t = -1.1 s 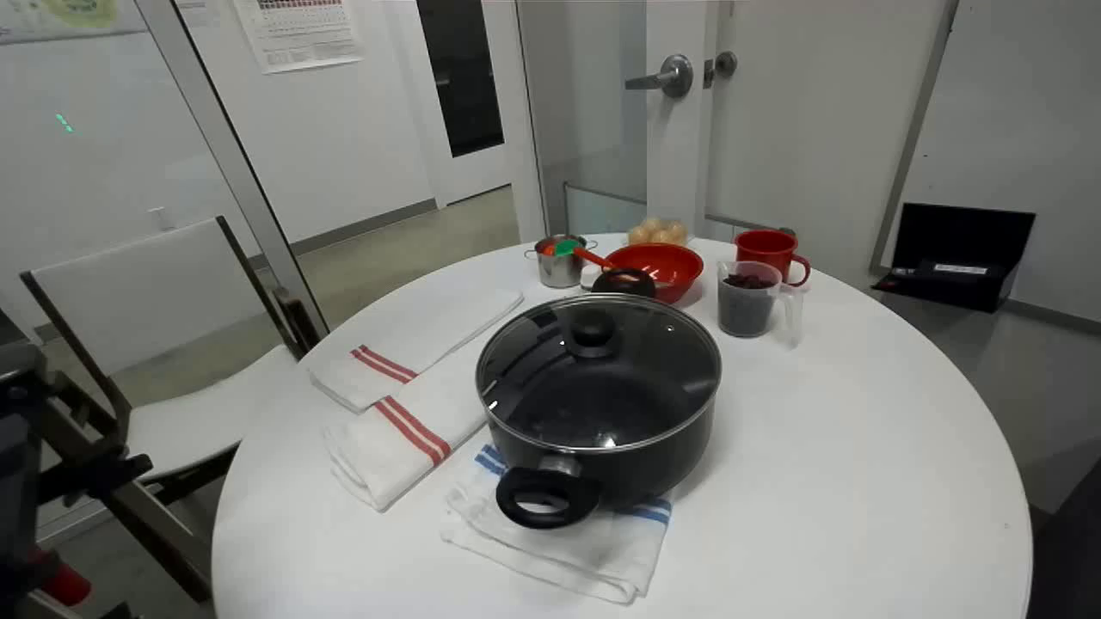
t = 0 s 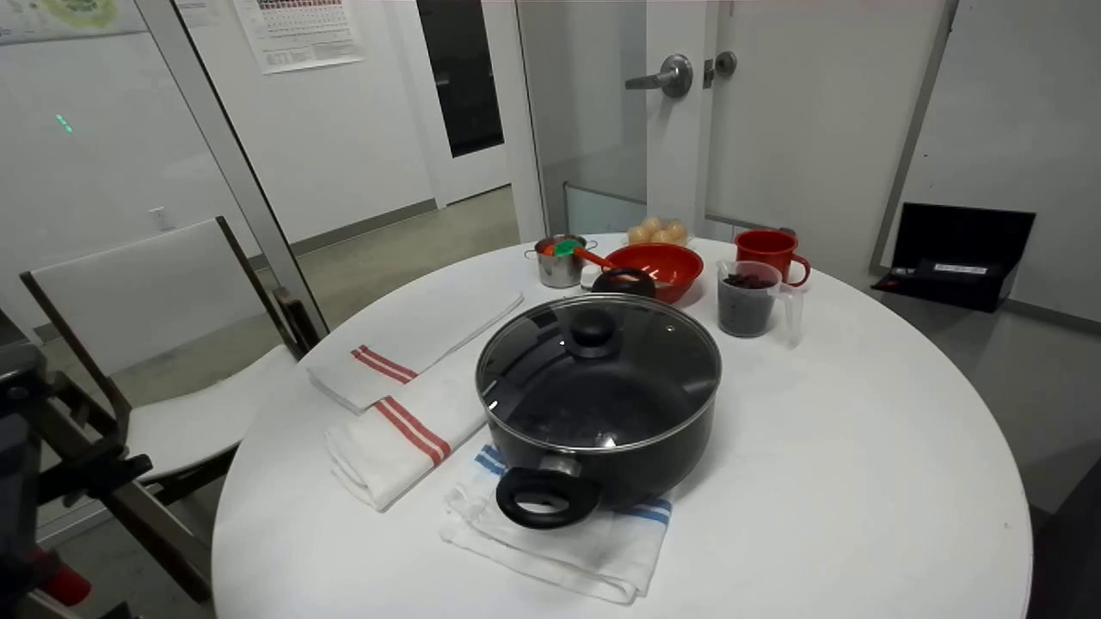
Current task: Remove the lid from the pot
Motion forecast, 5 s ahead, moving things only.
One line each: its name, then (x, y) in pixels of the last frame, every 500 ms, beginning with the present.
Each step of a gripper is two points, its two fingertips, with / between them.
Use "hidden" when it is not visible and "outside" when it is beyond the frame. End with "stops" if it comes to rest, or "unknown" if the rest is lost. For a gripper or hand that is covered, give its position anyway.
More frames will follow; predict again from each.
glass lid with black knob: (597, 370) (597, 370) (597, 370) (597, 370) (597, 370) (597, 370) (597, 369) (594, 356) (581, 298) (531, 286) (475, 280)
gripper: outside (361, 60)/(314, 73) (501, 166)/(445, 152) (595, 250)/(535, 222) (616, 311)/(559, 278) (615, 346)/(560, 310) (610, 348)/(577, 327) (610, 343)/(581, 324) (597, 277)/(568, 263) (520, 212)/(493, 208) (441, 217)/(415, 214)

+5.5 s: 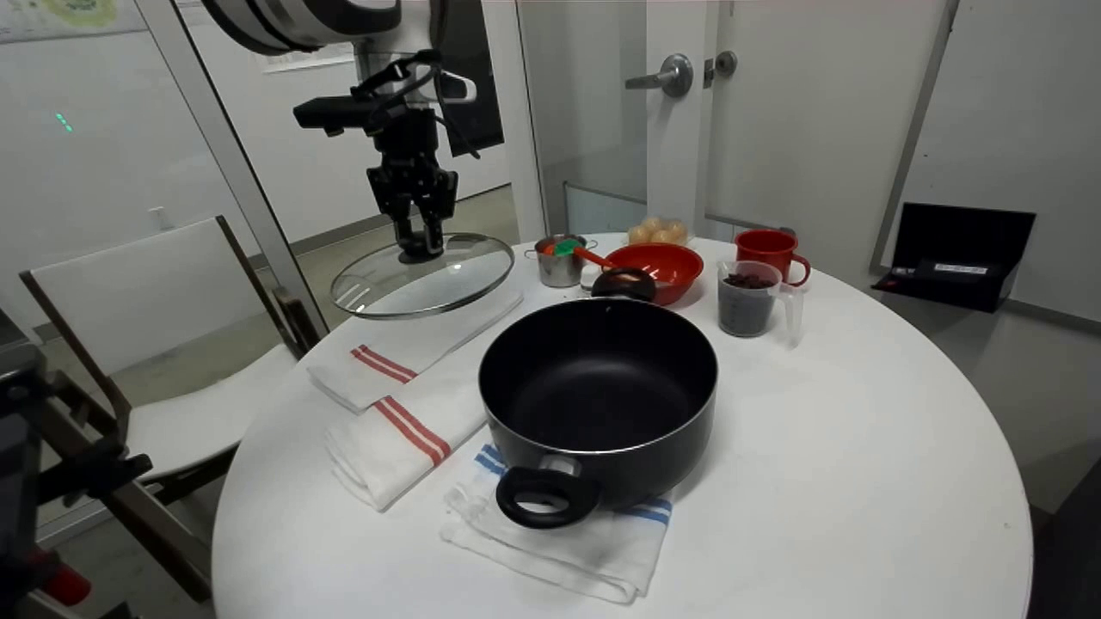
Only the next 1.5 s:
glass lid with black knob: (423, 275) (445, 303) (461, 331) (470, 339)
gripper: (435, 251)/(410, 247) (457, 282)/(432, 277) (475, 314)/(451, 309) (485, 318)/(457, 311)

